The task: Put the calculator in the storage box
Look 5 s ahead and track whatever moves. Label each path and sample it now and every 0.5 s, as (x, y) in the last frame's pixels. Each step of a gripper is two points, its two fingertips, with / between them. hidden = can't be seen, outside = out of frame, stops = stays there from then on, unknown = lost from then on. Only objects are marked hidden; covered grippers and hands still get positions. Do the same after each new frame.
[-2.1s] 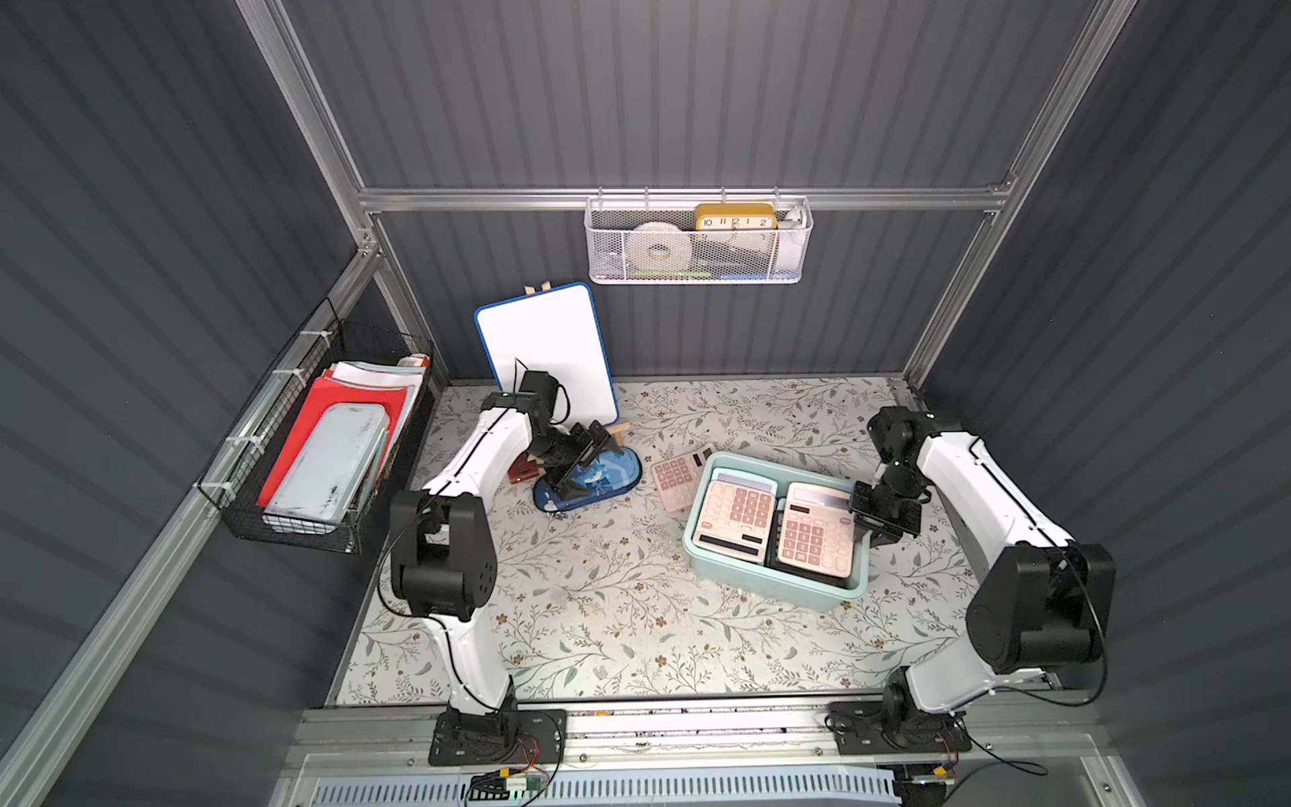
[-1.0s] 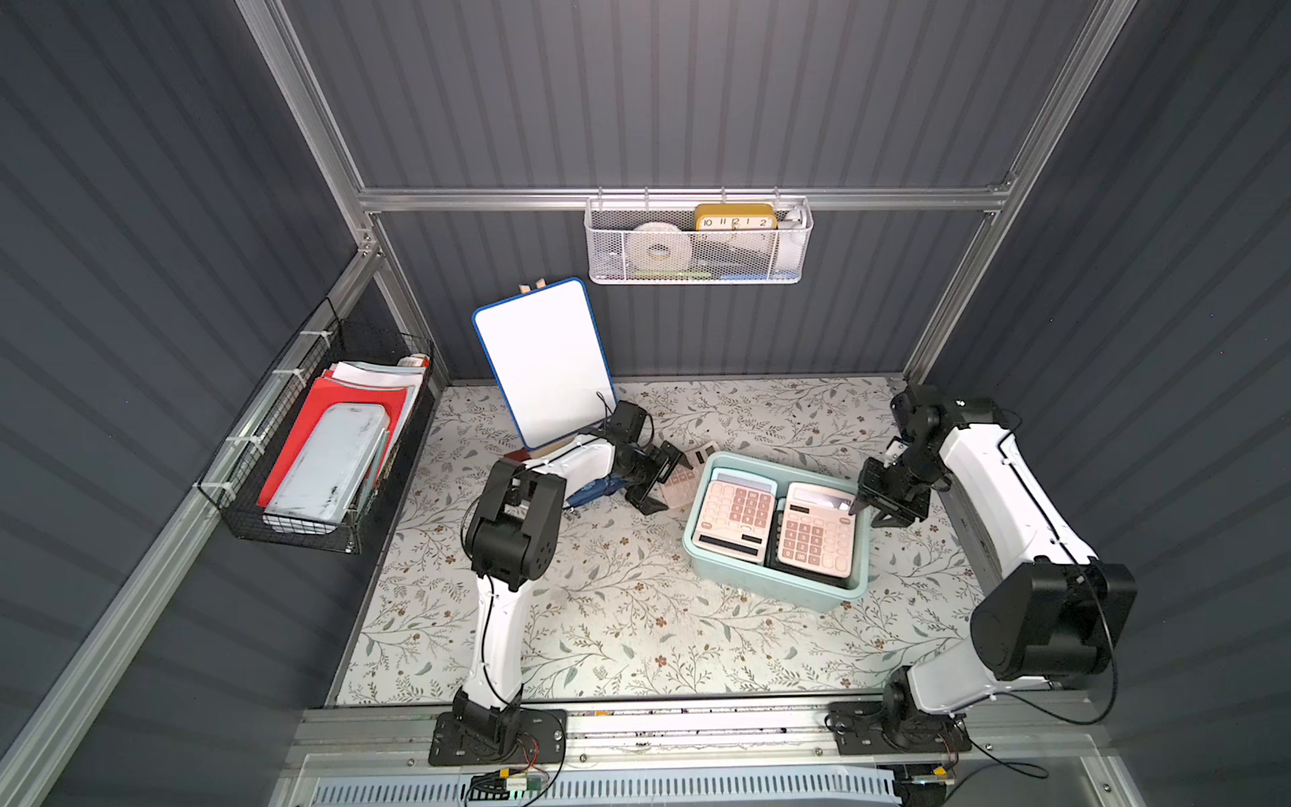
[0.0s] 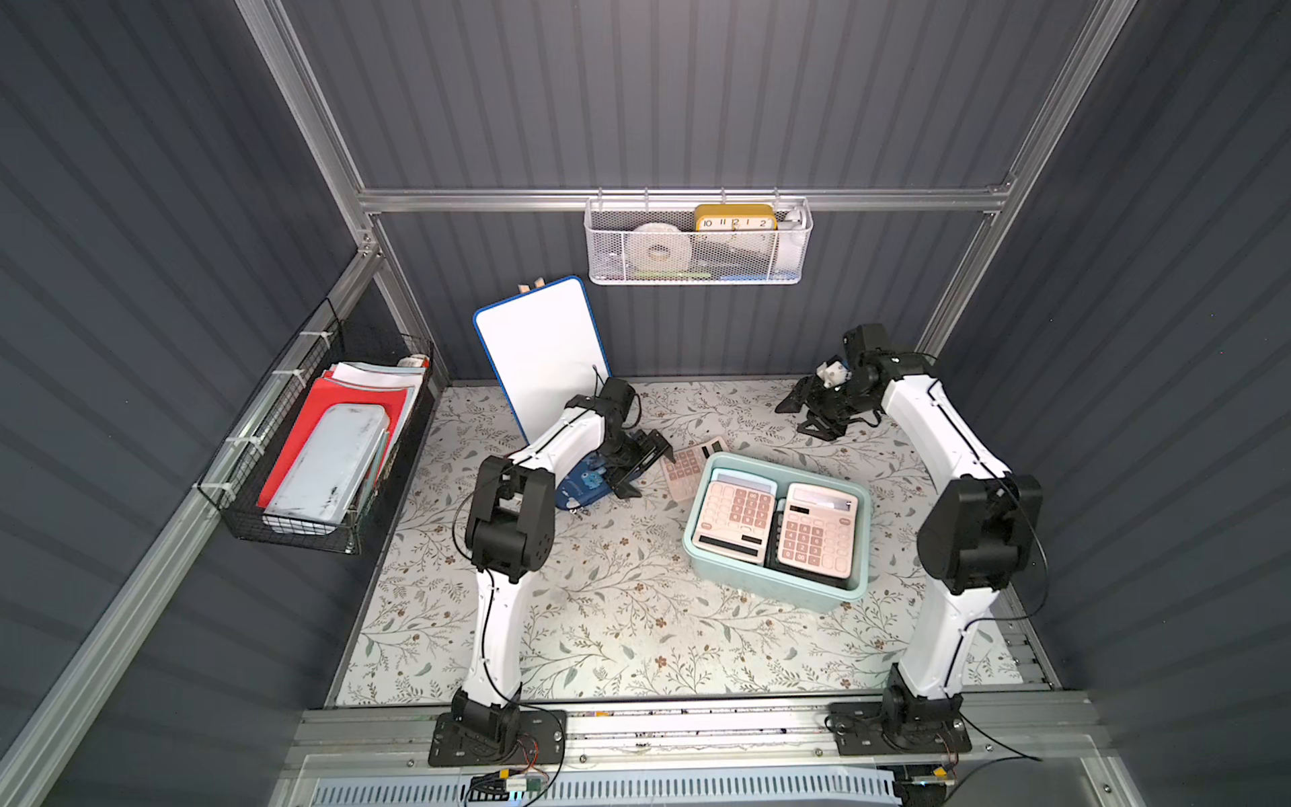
pink calculator: (694, 472) (694, 472) (694, 472) (692, 472) (681, 467) (691, 431) (707, 407) (715, 398) (707, 398) stops
robot's left gripper: (642, 494)/(674, 463) (617, 494)/(652, 467) (609, 498)/(646, 472) (617, 489)/(655, 464) (618, 480)/(656, 456) (613, 459)/(651, 433) (616, 430)/(652, 399) (639, 414)/(667, 379) (667, 405)/(684, 380) (678, 384)/(681, 380) (679, 385)/(682, 381)
robot's right gripper: (776, 410)/(797, 427) (734, 438)/(759, 449) (725, 452)/(750, 464) (711, 454)/(733, 469) (701, 461)/(708, 467) (712, 426)/(715, 429) (739, 403)/(740, 406) (747, 410)/(748, 414) (737, 409)/(738, 414) (731, 410)/(732, 414) (726, 406)/(728, 424)

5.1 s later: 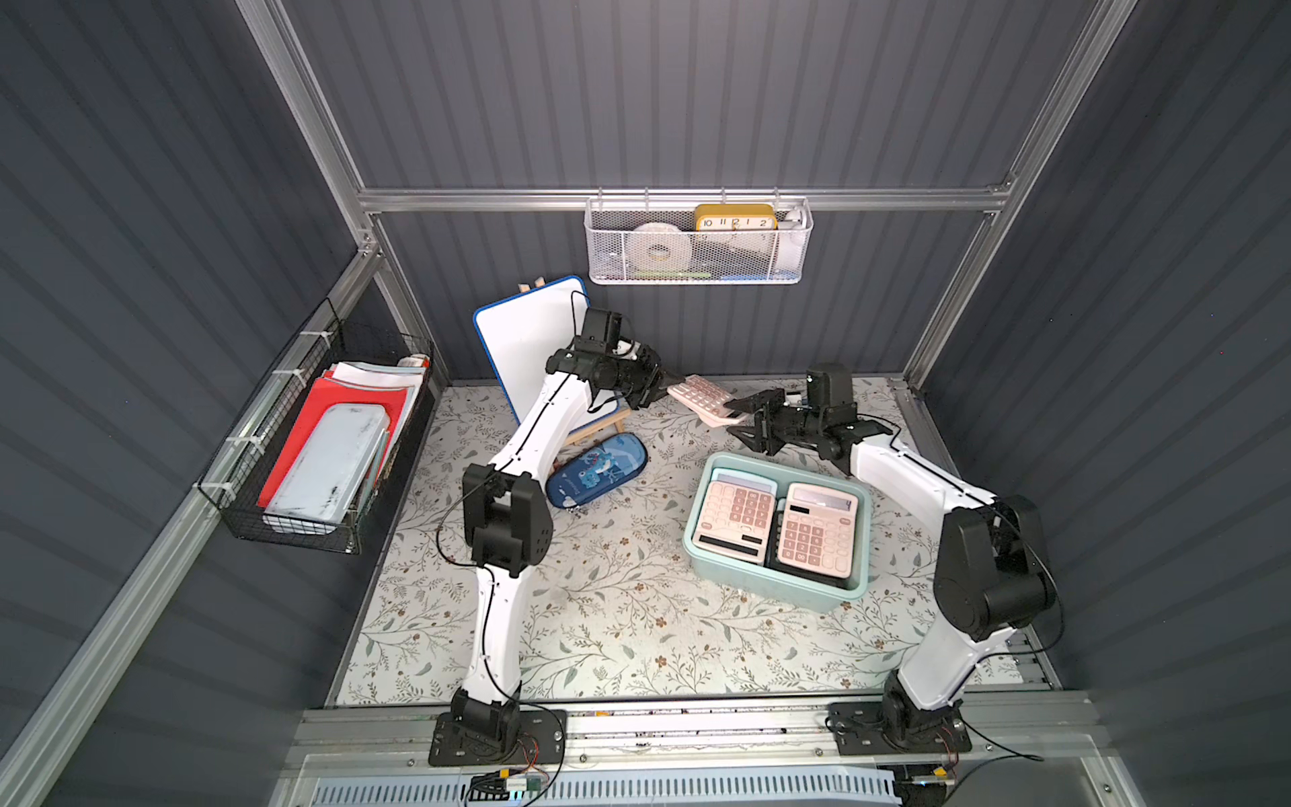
pink calculator: (704, 399) (708, 408) (756, 430) (765, 440) (773, 442) (781, 442) (783, 442) (784, 450) (802, 485) (815, 516) (815, 528)
robot's left gripper: (680, 385)/(682, 381) (680, 390)/(682, 387) (725, 413)/(727, 410) (738, 420)/(739, 417) (760, 427)/(761, 424) (759, 422)/(760, 419) (759, 422)/(760, 418) (756, 440)/(769, 411) (702, 424)/(723, 389) stops
robot's right gripper: (725, 406)/(729, 427) (767, 411)/(777, 441) (795, 447)/(804, 477) (844, 443)/(845, 475) (825, 441)/(823, 473) (800, 433)/(799, 455) (793, 430)/(792, 448) (782, 437)/(781, 447) (807, 470)/(810, 478) (832, 500)/(837, 508) (836, 495)/(851, 513)

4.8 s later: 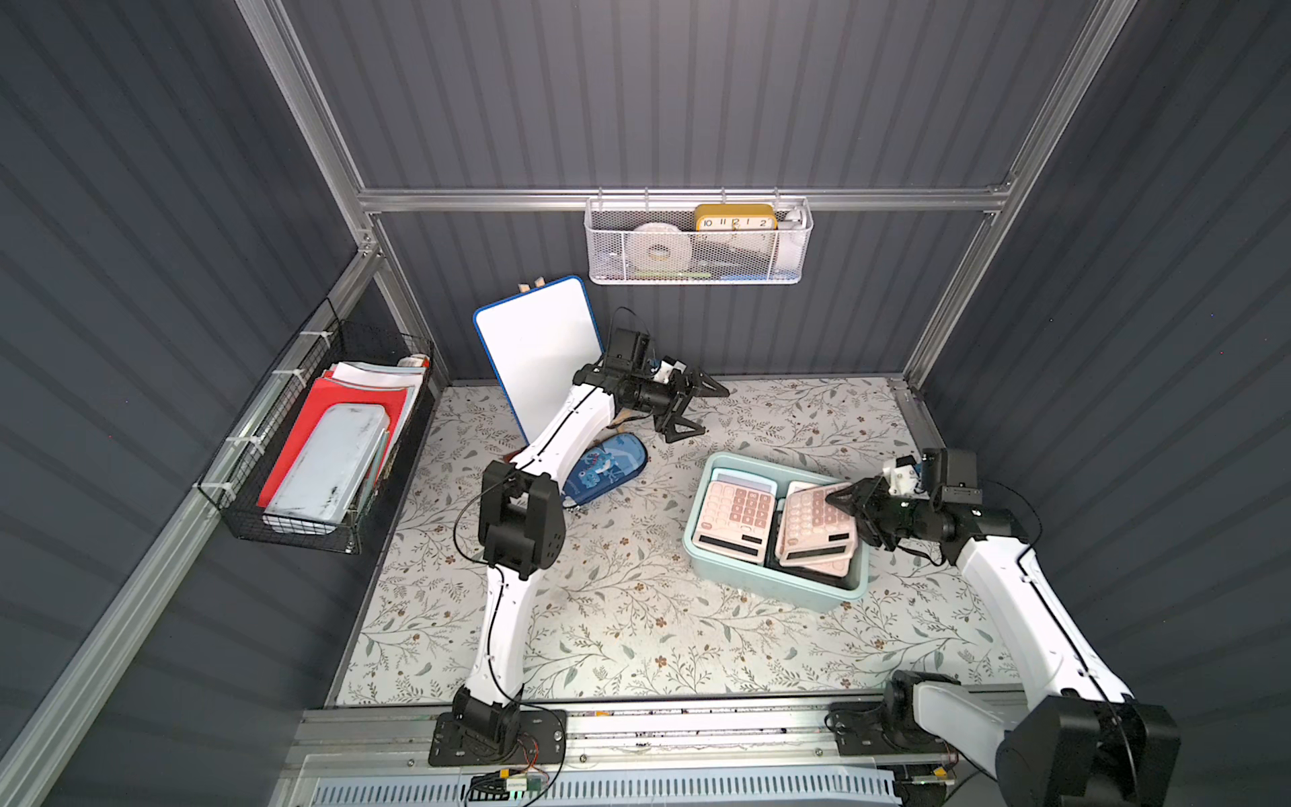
pink calculator: (817, 525) (813, 533) (811, 537) (798, 527) (762, 508) (748, 508) stops
light teal storage box: (779, 529) (779, 529) (779, 529) (765, 521) (732, 508) (718, 508) stops
robot's left gripper: (705, 429)/(727, 395) (702, 424)/(725, 391) (673, 444)/(704, 415) (663, 454)/(697, 426) (643, 475)/(681, 449) (620, 472)/(661, 449) (579, 466)/(626, 443) (555, 532)/(605, 507) (548, 555)/(595, 538) (505, 526)/(556, 511) (491, 531)/(541, 522)
robot's right gripper: (828, 498)/(839, 513) (848, 501)/(866, 519) (851, 521)/(880, 550) (822, 514)/(847, 541) (776, 485)/(800, 506) (771, 482)/(802, 503) (813, 475)/(859, 495) (837, 490)/(887, 506) (832, 507)/(881, 512) (856, 513)/(908, 526) (867, 503)/(915, 520)

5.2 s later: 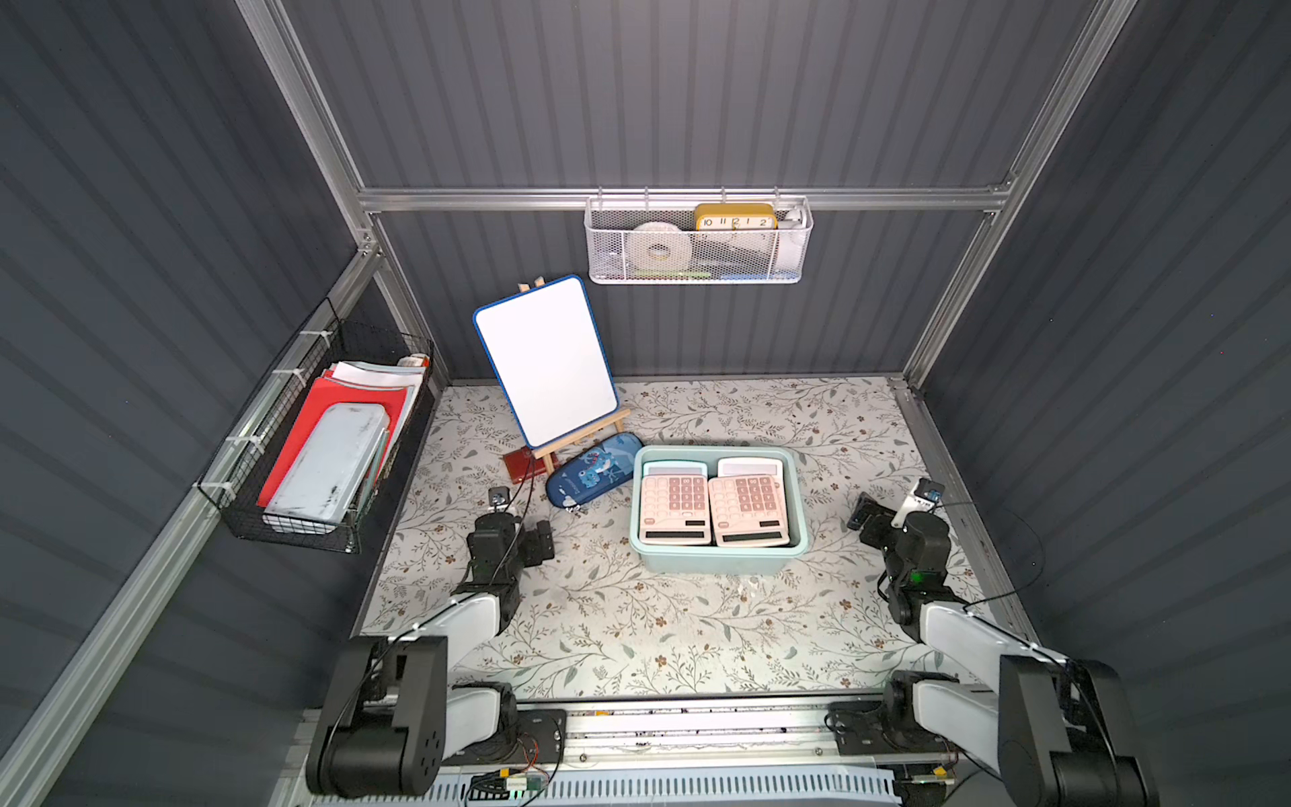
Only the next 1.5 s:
robot's left gripper: (493, 533)/(542, 526) (492, 507)/(538, 500) stops
robot's right gripper: (863, 497)/(911, 513) (847, 493)/(892, 504) (835, 474)/(880, 480) (828, 480)/(873, 484)

